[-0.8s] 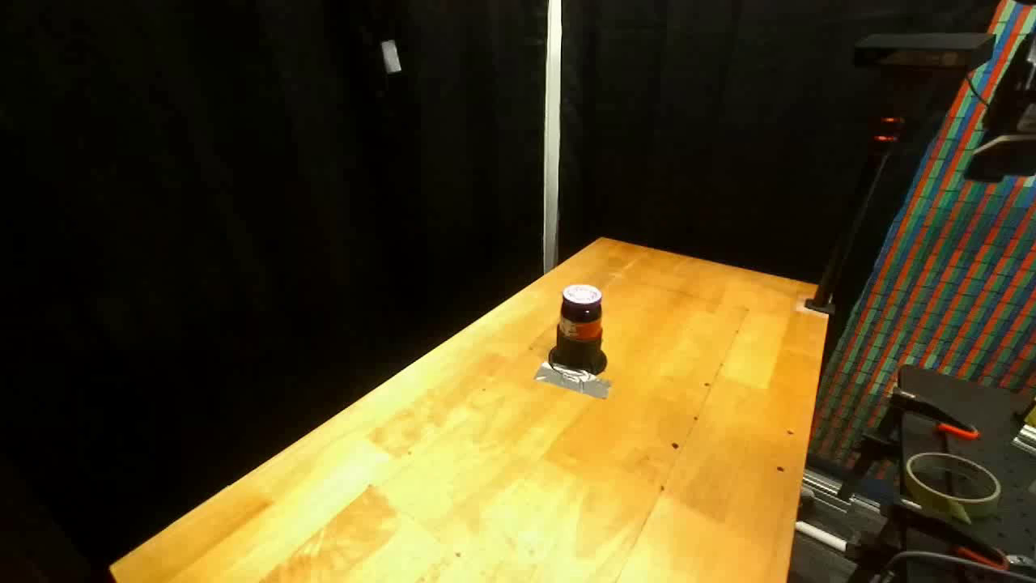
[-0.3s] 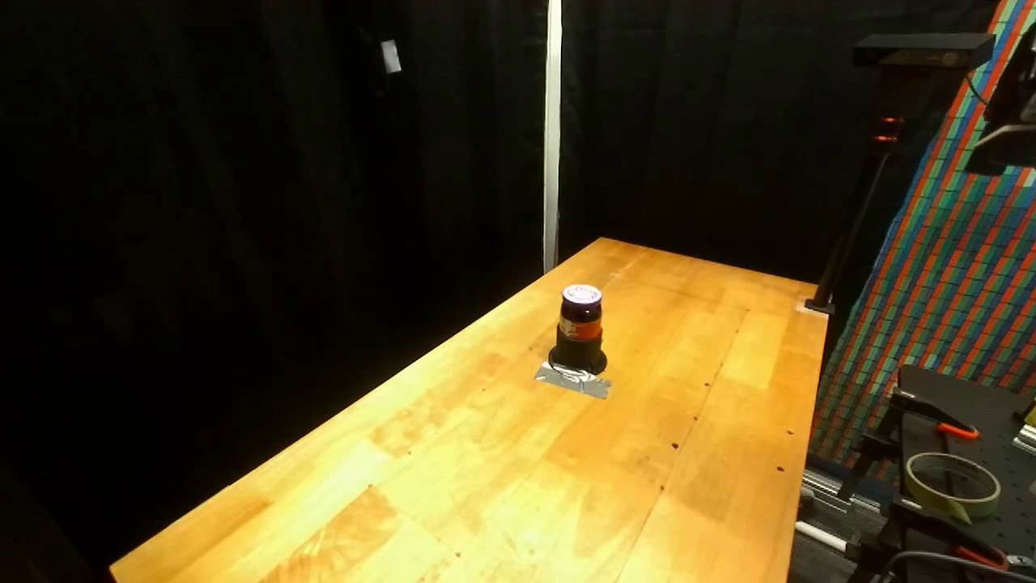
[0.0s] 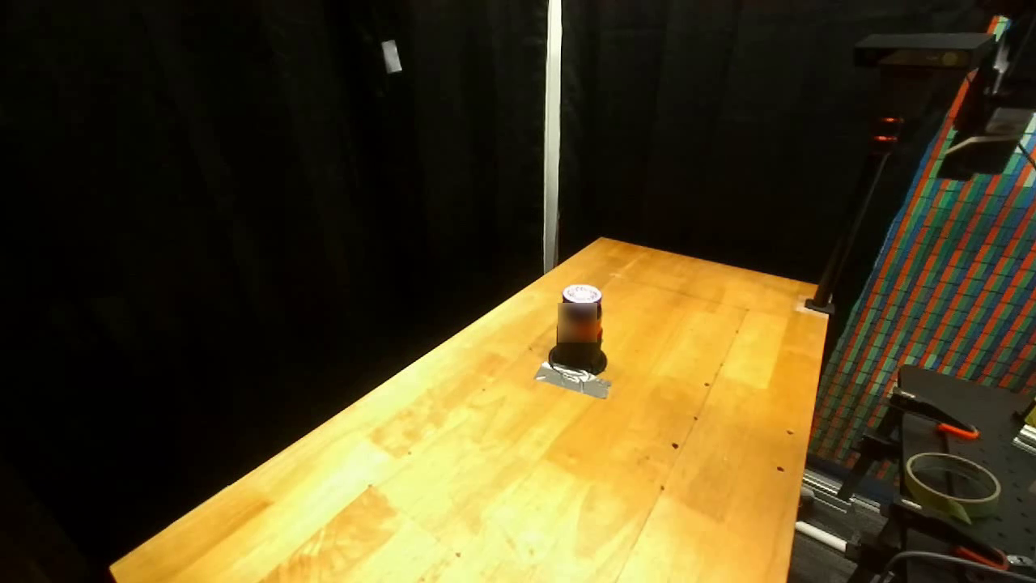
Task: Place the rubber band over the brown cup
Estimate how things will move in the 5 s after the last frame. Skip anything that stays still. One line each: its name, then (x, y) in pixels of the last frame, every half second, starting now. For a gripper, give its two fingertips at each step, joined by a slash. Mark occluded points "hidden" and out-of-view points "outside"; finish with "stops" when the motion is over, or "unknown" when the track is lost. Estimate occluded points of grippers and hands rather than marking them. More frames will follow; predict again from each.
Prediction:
thin rubber band: hidden hidden (690, 219) (624, 246) (584, 269) (566, 287) (568, 288) (571, 290) (577, 294) (591, 302) (598, 305)
gripper: (947, 176)/(970, 171) (830, 198)/(848, 197) (704, 222)/(707, 232) (622, 247)/(618, 262) (584, 267)/(576, 283) (572, 286)/(563, 303) (575, 296)/(566, 314) (580, 299)/(571, 317) (584, 297)/(576, 317) (605, 302)/(598, 322) (616, 300)/(609, 322)

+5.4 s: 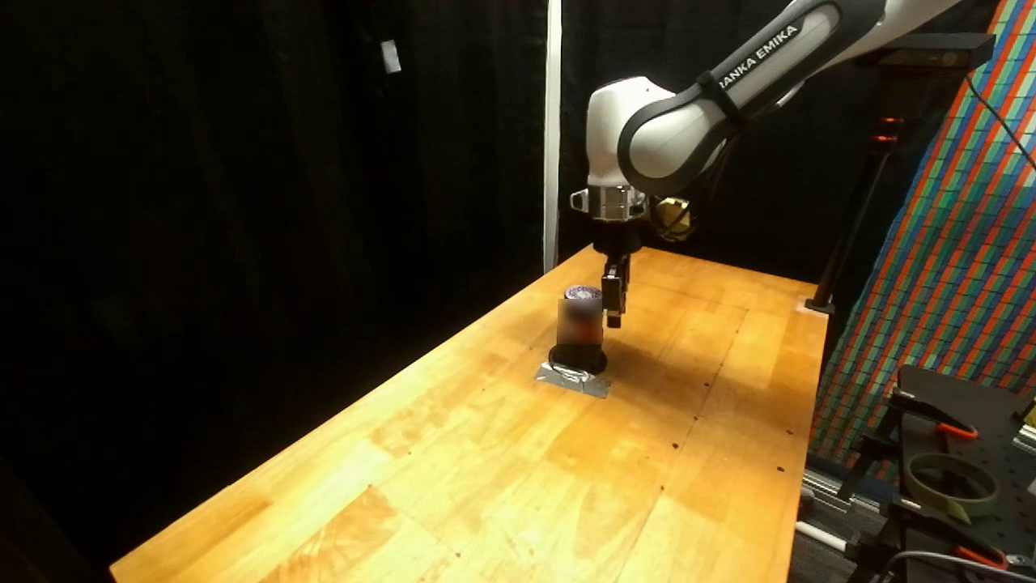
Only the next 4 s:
gripper: (619, 311)/(615, 326) (623, 318)/(622, 323) (626, 320)/(626, 326) (628, 321)/(628, 328) (643, 305)/(644, 313) (655, 293)/(657, 300) (649, 275)/(650, 281) (659, 285)/(660, 293) (699, 292)/(698, 321)

